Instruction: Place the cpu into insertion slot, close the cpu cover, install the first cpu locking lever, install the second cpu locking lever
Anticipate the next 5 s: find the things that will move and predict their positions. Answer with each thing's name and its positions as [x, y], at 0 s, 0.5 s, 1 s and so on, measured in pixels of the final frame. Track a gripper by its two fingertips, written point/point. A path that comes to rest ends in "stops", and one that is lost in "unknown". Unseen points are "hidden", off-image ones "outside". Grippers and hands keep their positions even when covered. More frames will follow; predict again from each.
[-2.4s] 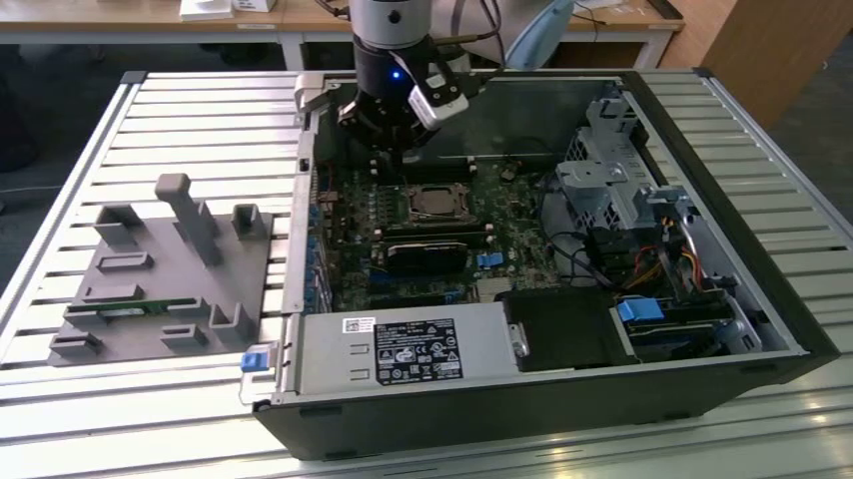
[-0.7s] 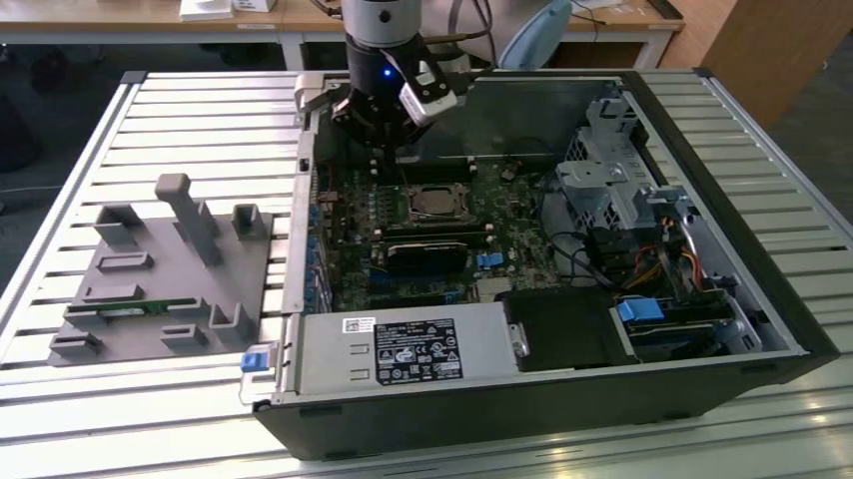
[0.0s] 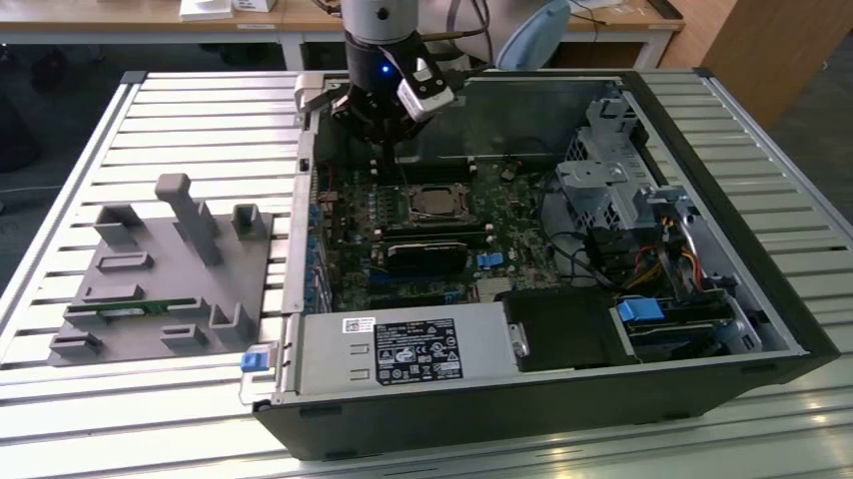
gripper: [389, 170]/[389, 170] [389, 168]/[389, 168] [393, 168]/[392, 168] [395, 168]/[395, 168] [396, 168]/[396, 168] [398, 168]/[397, 168] [399, 167]/[399, 167] [401, 167]/[401, 167] stops

